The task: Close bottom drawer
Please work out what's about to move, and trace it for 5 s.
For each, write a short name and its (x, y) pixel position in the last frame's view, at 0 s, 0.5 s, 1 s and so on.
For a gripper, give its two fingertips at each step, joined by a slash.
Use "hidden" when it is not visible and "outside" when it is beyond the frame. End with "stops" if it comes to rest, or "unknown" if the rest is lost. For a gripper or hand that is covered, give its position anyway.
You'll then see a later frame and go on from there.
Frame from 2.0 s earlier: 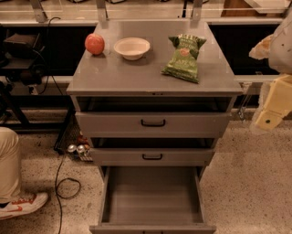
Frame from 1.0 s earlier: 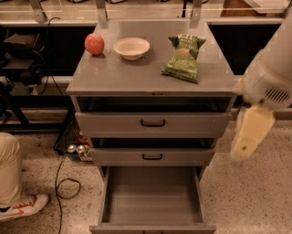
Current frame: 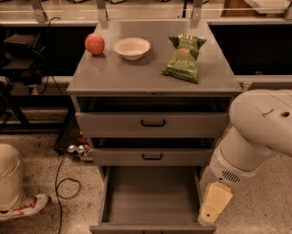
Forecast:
robot gripper with yellow fingers: (205, 223)/(202, 216) (203, 225)/(199, 218) (192, 228)/(189, 222) (182, 232)/(180, 226) (173, 232)/(172, 230) (170, 232)/(168, 231) (170, 232)/(168, 231) (177, 232)/(176, 230) (186, 232)/(185, 232) (193, 232)/(192, 232) (196, 232)/(194, 232)

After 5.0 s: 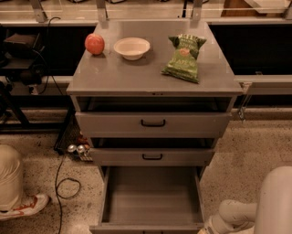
grey bottom drawer with black handle: (152, 200) (152, 200) (152, 200) (152, 197) (152, 193) (152, 193) (152, 191) (152, 189) (152, 186) (152, 184) (152, 181)
robot gripper with yellow fingers: (196, 232)/(194, 232) (197, 232)/(195, 232) (197, 232)/(195, 232) (194, 232)/(193, 231) (193, 229)/(192, 224) (192, 228)/(191, 224) (190, 224)/(189, 219) (189, 219)/(188, 215) (188, 215)/(187, 210) (186, 210)/(185, 205) (184, 205)/(183, 201)

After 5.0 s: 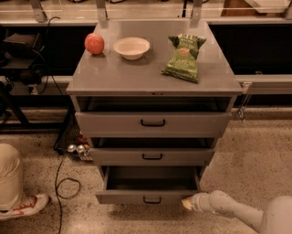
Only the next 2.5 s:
grey bottom drawer with black handle: (152, 181) (152, 178) (152, 174) (152, 173) stops
robot gripper with yellow fingers: (184, 205)/(183, 201) (180, 198)/(179, 194) (176, 192)/(176, 187) (175, 191)/(174, 186) (173, 190)/(173, 186) (172, 190)/(172, 186)

